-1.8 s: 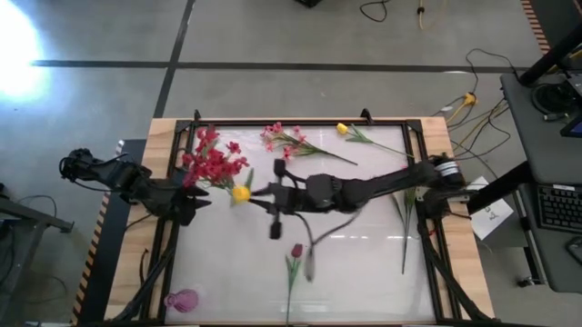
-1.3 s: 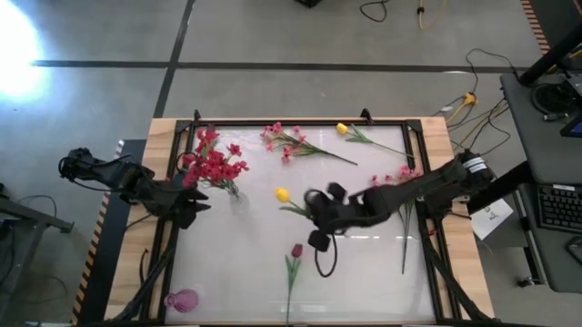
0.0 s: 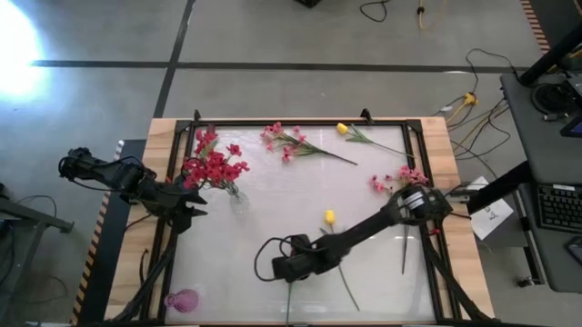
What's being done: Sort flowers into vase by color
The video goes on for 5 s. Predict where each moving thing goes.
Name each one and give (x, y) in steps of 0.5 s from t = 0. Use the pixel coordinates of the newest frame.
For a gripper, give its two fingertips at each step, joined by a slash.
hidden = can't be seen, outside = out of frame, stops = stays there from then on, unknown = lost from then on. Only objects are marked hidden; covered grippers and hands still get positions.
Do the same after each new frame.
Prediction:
dark red tulip: (292, 280) (289, 253) (275, 203) (262, 168) (252, 149) (247, 149) (242, 163) (237, 172) (236, 176) (236, 178) (235, 181)
robot's left gripper: (206, 204)/(205, 213) (205, 203)/(205, 212) (206, 202)/(206, 210) (206, 200)/(208, 207) (208, 197)/(210, 204) (208, 197)/(210, 204) (208, 197)/(210, 204) (210, 195)/(212, 203) (208, 188)/(212, 195) (196, 177)/(203, 182) (205, 177)/(212, 180)
robot's right gripper: (287, 270)/(295, 269) (293, 261)/(293, 260) (268, 192)/(268, 192) (265, 149)/(265, 149) (252, 137)/(252, 137) (246, 138)/(246, 138) (241, 153)/(241, 153) (236, 164)/(236, 164) (233, 179)/(234, 172) (251, 194)/(251, 176) (292, 217)/(291, 195)

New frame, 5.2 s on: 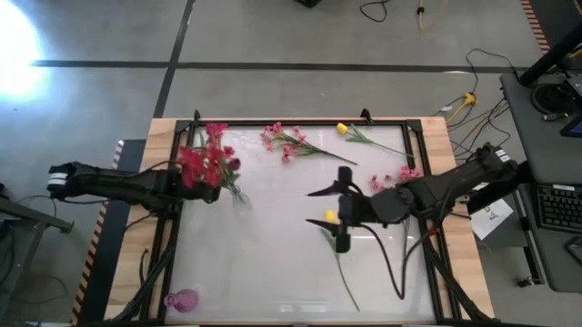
red flower bunch: (210, 166) (226, 170) (219, 168) stops
robot's left gripper: (202, 175)/(208, 178) (213, 171)/(219, 175) (186, 160)/(194, 167) (163, 114)/(174, 116) (166, 108)/(174, 108) (181, 135)/(188, 136) (189, 148)/(197, 149) (206, 147)/(213, 148) (204, 147)/(212, 148) (210, 146)/(210, 146) (202, 123)/(202, 123)
robot's right gripper: (305, 218)/(306, 196) (310, 216)/(313, 193) (311, 218)/(314, 193) (311, 218)/(314, 193) (324, 225)/(326, 201) (329, 232)/(330, 208) (330, 232)/(331, 208) (331, 231)/(332, 208) (334, 231)/(336, 208) (338, 228)/(339, 206) (343, 222)/(344, 201)

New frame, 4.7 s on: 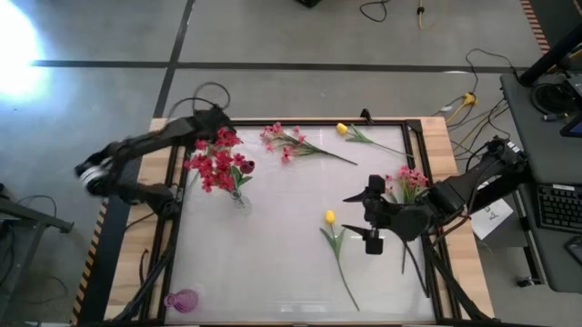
dark red tulip: (205, 161) (205, 161) (205, 161) (205, 161) (208, 162) (205, 158) (188, 148) (191, 163) (195, 178) (199, 175) (199, 189)
robot's left gripper: (210, 133)/(210, 133) (206, 129)/(206, 129) (215, 133)/(225, 135) (210, 138)/(219, 140) (211, 147)/(211, 148) (212, 130)/(212, 130) (196, 141)/(196, 141) (154, 158)/(154, 158) (198, 178)/(198, 178) (204, 173)/(204, 173) (200, 190)/(200, 190)
robot's right gripper: (341, 225)/(343, 202) (341, 221)/(343, 199) (343, 223)/(345, 197) (345, 222)/(348, 198) (345, 222)/(349, 199) (345, 220)/(348, 196) (343, 217)/(346, 192) (337, 213)/(341, 187) (334, 208)/(339, 181) (331, 199)/(338, 173) (331, 199)/(338, 173)

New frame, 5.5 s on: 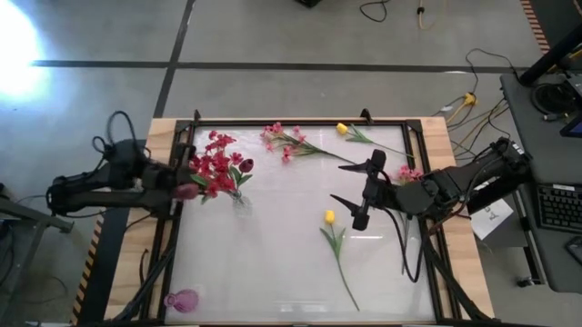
dark red tulip: (207, 191) (209, 194) (217, 180) (221, 180) (224, 180) (225, 184) (230, 185) stops
pink flower bunch: (301, 145) (301, 145) (301, 145) (301, 145) (301, 145) (301, 145) (301, 145) (301, 145) (301, 145) (295, 150) (286, 158)
robot's left gripper: (207, 193)/(207, 193) (210, 198)/(210, 198) (219, 175)/(219, 175) (228, 164)/(228, 164) (234, 168)/(234, 168) (231, 182)/(231, 183) (223, 169)/(221, 184) (212, 161)/(206, 181) (207, 164)/(201, 184) (190, 159)/(185, 178) (187, 161)/(183, 181)
robot's right gripper: (329, 193)/(337, 168) (329, 192)/(337, 167) (329, 191)/(336, 166) (329, 190)/(336, 165) (329, 190)/(336, 165) (328, 190)/(336, 165) (329, 194)/(338, 171) (320, 191)/(329, 172) (312, 162)/(319, 148) (314, 155)/(317, 148) (307, 145)/(307, 144)

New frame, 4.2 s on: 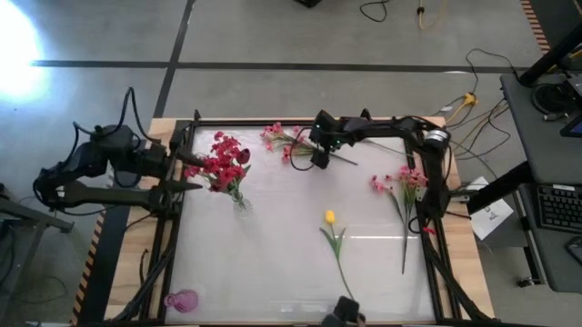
pink flower bunch: (301, 145) (292, 153) (282, 162) (267, 174) (227, 186) (214, 184) (191, 206) (149, 247) (135, 279) (122, 281) (133, 281)
robot's left gripper: (208, 168)/(202, 186) (184, 158)/(180, 177) (187, 169)/(180, 189) (219, 172)/(211, 191) (246, 187)/(234, 212) (247, 201)/(242, 209) (204, 213)/(204, 213) (151, 263)/(151, 263) (151, 304)/(151, 304) (141, 297)/(141, 297) (157, 301)/(157, 301)
robot's right gripper: (315, 157)/(321, 144) (314, 151)/(315, 149) (300, 143)/(300, 143) (276, 200)/(276, 200) (239, 206)/(239, 206) (234, 204)/(234, 204) (242, 228)/(243, 210) (251, 224)/(257, 202) (251, 226)/(257, 204) (252, 228)/(258, 206) (256, 232)/(263, 211)

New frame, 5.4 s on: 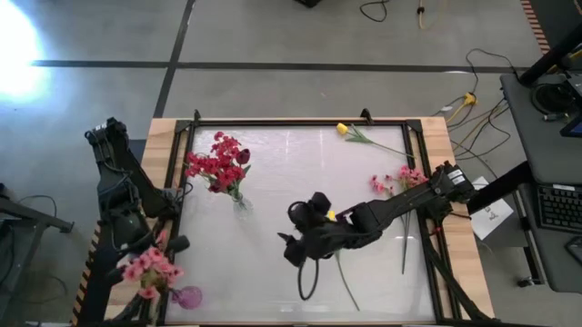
yellow tulip: (337, 255) (337, 255) (337, 255) (316, 244) (274, 234) (234, 230) (214, 230) (199, 226) (185, 221) (147, 243) (145, 267)
pink flower bunch: (156, 275) (166, 289) (166, 286) (166, 286) (166, 286) (166, 286) (166, 286) (166, 286) (166, 286) (166, 288) (167, 292)
robot's left gripper: (168, 290)/(163, 293) (167, 269)/(148, 281) (170, 238)/(154, 251) (170, 221)/(157, 233) (171, 224)/(158, 236) (194, 221)/(183, 240) (214, 225)/(206, 244) (217, 230)/(215, 233) (193, 228)/(193, 228) (146, 243)/(146, 243) (139, 271)/(139, 271)
robot's right gripper: (278, 233)/(289, 214) (312, 242)/(327, 229) (327, 232)/(338, 224) (321, 225)/(321, 225) (252, 225)/(253, 225) (228, 220)/(228, 220) (202, 226)/(202, 226) (202, 225)/(202, 224) (208, 230)/(212, 216) (246, 243)/(259, 222) (260, 246)/(275, 227)

